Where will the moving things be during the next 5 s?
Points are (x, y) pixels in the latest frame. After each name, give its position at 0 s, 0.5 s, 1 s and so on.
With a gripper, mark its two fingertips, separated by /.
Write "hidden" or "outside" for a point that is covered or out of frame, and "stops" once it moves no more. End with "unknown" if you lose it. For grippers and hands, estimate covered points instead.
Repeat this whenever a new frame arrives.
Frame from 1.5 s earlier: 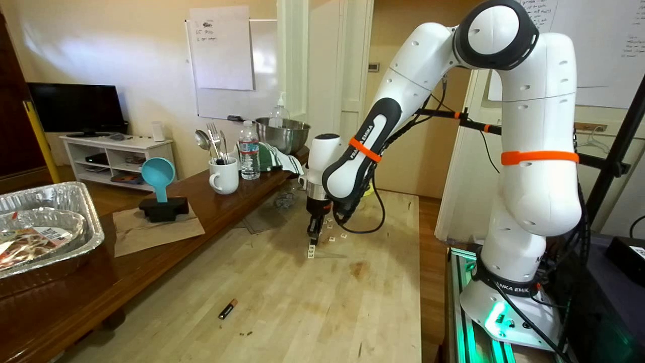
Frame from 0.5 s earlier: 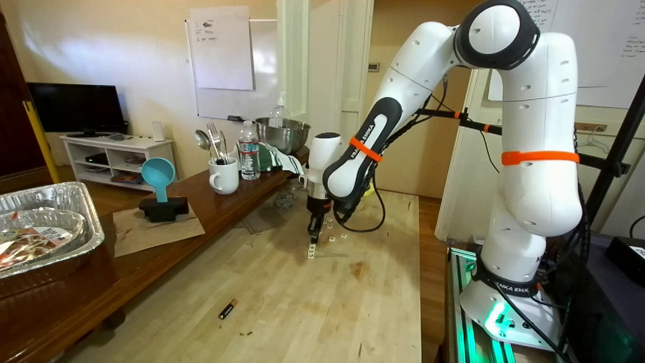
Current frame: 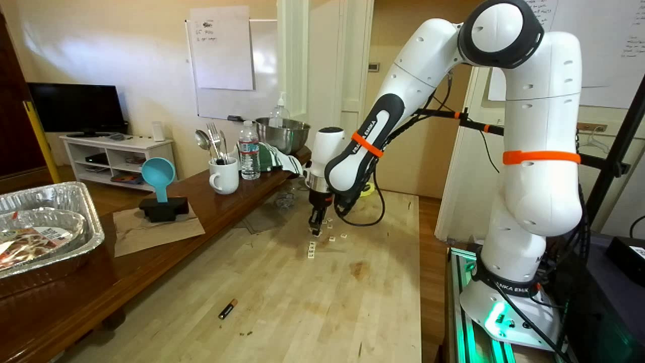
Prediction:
white letter tile: hidden hidden (308, 226) (308, 226) (308, 226) (307, 227) (305, 230) (308, 235) (310, 237) stops
gripper: (316, 234)/(316, 234) (321, 225)/(321, 225) (319, 225)/(319, 225) (316, 224)/(316, 224) (312, 222)/(312, 222) (307, 223)/(307, 224) (305, 226)/(305, 226) (308, 232)/(308, 232) (312, 234)/(311, 235) stops

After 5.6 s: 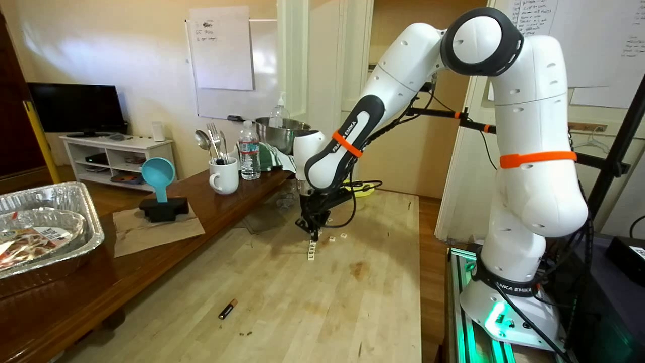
white letter tile: (332, 239) (332, 239) (332, 239) (332, 239) (332, 239) (332, 239) (332, 239) (330, 240) (324, 240) (320, 238) (315, 237)
gripper: (316, 239)/(315, 240) (316, 240)/(316, 240) (316, 240)/(316, 240) (317, 237)/(317, 237) (324, 235)/(324, 235) (327, 237)/(327, 237) (330, 239)/(330, 239) (330, 238)/(330, 238) (323, 237)/(323, 237) (318, 238)/(318, 238) (316, 234)/(315, 234)

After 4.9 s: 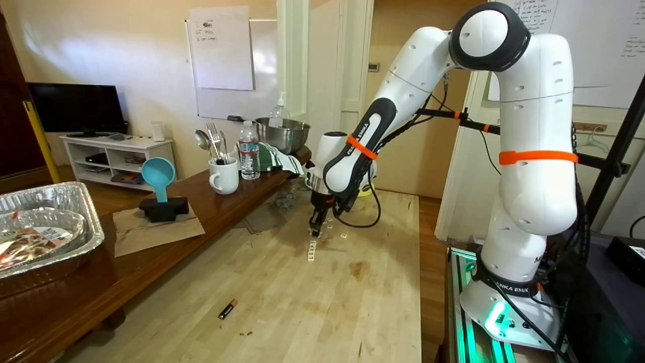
white letter tile: (315, 237) (312, 235) (309, 233) (309, 233) (309, 233) (309, 229) (308, 226) (308, 226) hidden hidden hidden
gripper: (316, 235)/(316, 235) (312, 229)/(312, 229) (309, 227)/(309, 227) (305, 230)/(305, 230) (309, 231)/(309, 231) (308, 228)/(307, 228) (308, 222)/(308, 222) (306, 223)/(306, 223) (310, 233)/(310, 233) (316, 236)/(313, 244) (319, 228)/(314, 245)

